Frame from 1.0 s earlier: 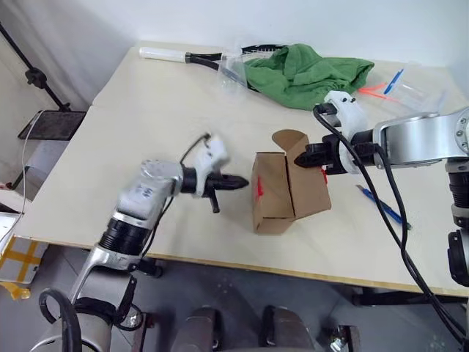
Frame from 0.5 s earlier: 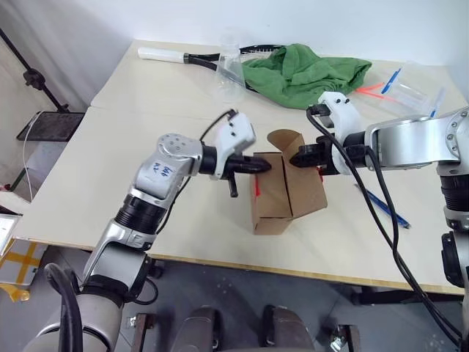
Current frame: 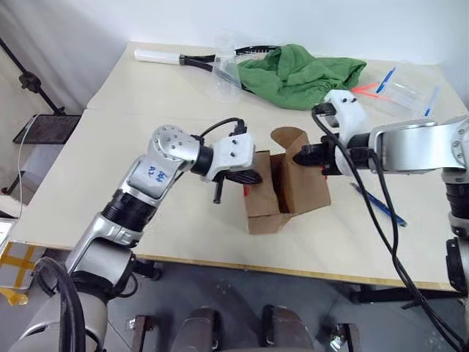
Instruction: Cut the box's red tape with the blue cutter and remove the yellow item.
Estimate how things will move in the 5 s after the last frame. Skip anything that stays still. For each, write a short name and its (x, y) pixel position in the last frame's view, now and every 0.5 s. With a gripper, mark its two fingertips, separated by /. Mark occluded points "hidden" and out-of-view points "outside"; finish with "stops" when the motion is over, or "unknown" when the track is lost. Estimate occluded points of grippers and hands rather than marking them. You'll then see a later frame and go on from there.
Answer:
brown cardboard box: (286, 185) (283, 199) (281, 202) (293, 197) (294, 198) (292, 197) (293, 196) (293, 192) stops
yellow plush toy: hidden (251, 206) (258, 207) (262, 208) (262, 208) (262, 208) (266, 199) (259, 156) (167, 133) (152, 139) (141, 144)
left gripper: (261, 177)/(262, 180) (231, 198)/(232, 201) (236, 199)/(237, 202) (233, 188)/(235, 205) (236, 166)/(244, 196) (258, 189)/(266, 206) (271, 183)/(272, 191) (261, 141)/(264, 147) (172, 124)/(176, 129) (169, 146)/(181, 163) (169, 179)/(185, 206)
right gripper: (294, 156)/(292, 159) (314, 184)/(313, 187) (306, 189)/(304, 192) (318, 177)/(311, 183) (380, 155)/(353, 172) (395, 159)/(366, 177) (406, 161)/(374, 180) (394, 148)/(364, 168) (371, 141)/(347, 164) (369, 155)/(351, 180) (374, 179)/(361, 208)

